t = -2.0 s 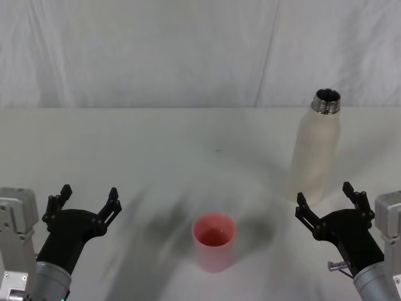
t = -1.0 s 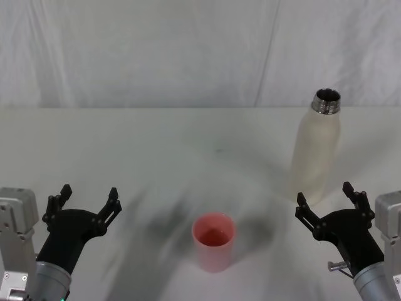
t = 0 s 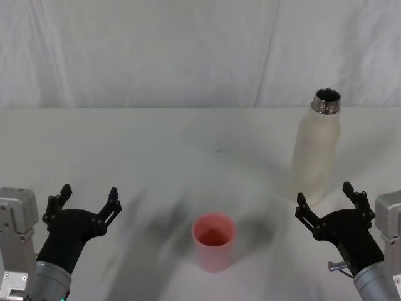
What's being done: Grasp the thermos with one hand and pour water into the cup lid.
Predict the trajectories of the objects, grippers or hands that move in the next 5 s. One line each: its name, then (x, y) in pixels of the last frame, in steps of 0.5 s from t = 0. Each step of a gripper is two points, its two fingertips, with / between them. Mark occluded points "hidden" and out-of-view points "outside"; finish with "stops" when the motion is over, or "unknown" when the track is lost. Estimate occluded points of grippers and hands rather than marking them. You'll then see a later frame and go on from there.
robot's right gripper: (300, 191)/(343, 183) (300, 191)/(343, 183) (300, 191)/(343, 183) (300, 191)/(343, 183) (303, 190)/(345, 182) (313, 176)/(353, 171) (307, 168)/(346, 161) (304, 169)/(342, 162) (298, 168)/(335, 160) (297, 162)/(333, 156) (295, 160)/(331, 153)

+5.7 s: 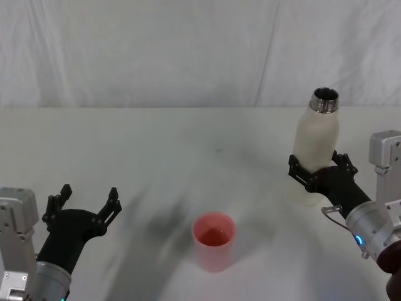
cream thermos bottle: (315, 150) (316, 150) (316, 150) (316, 149) (317, 148) (319, 139) (321, 136) (322, 137) (319, 148) (308, 168) (296, 182)
robot's right gripper: (291, 154)/(327, 148) (292, 151)/(327, 145) (292, 151)/(327, 145) (292, 151)/(326, 145) (292, 151)/(326, 145) (293, 146)/(327, 139) (297, 138)/(334, 125) (300, 150)/(336, 131) (300, 163)/(337, 138) (294, 181)/(328, 151) (287, 194)/(316, 162)

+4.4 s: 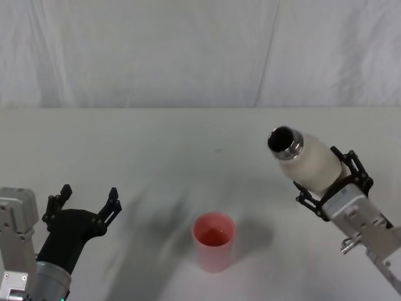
cream thermos bottle: (311, 164) (296, 181) (296, 186) (294, 185) (292, 183) (289, 181) (287, 181) (285, 180) stops
robot's right gripper: (296, 178)/(331, 148) (288, 192)/(317, 160) (285, 196)/(311, 163) (283, 197)/(308, 164) (283, 193)/(305, 160) (280, 188)/(300, 156) (278, 188)/(295, 156) (276, 188)/(290, 157) (274, 185)/(288, 154) stops

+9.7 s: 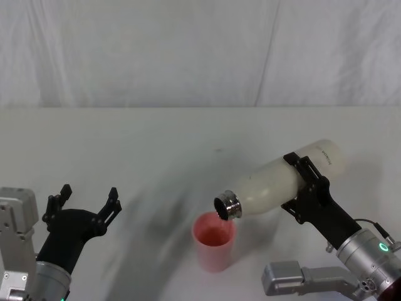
cream thermos bottle: (283, 180) (283, 179) (283, 179) (283, 179) (283, 179) (283, 179) (283, 179) (283, 177) (285, 165) (301, 140) (310, 142)
robot's right gripper: (274, 185)/(286, 155) (275, 184)/(286, 154) (275, 184)/(286, 154) (275, 184)/(287, 154) (275, 184)/(287, 154) (275, 185)/(286, 155) (275, 185)/(286, 155) (274, 183)/(287, 153) (275, 171)/(299, 138) (285, 154)/(320, 125) (289, 152)/(325, 131)

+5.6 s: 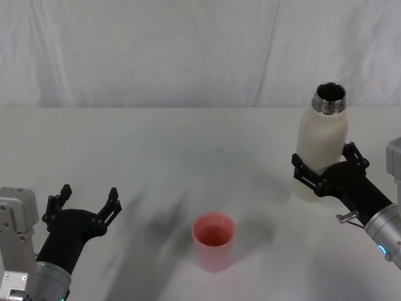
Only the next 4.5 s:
cream thermos bottle: (321, 143) (324, 147) (326, 150) (326, 147) (323, 145) (317, 143) (313, 143) (311, 143) stops
robot's right gripper: (295, 152)/(330, 138) (298, 153)/(332, 143) (302, 155)/(336, 146) (302, 150)/(336, 142) (301, 148)/(334, 141) (294, 145)/(328, 138) (287, 144)/(320, 136) (286, 145)/(319, 137) stops

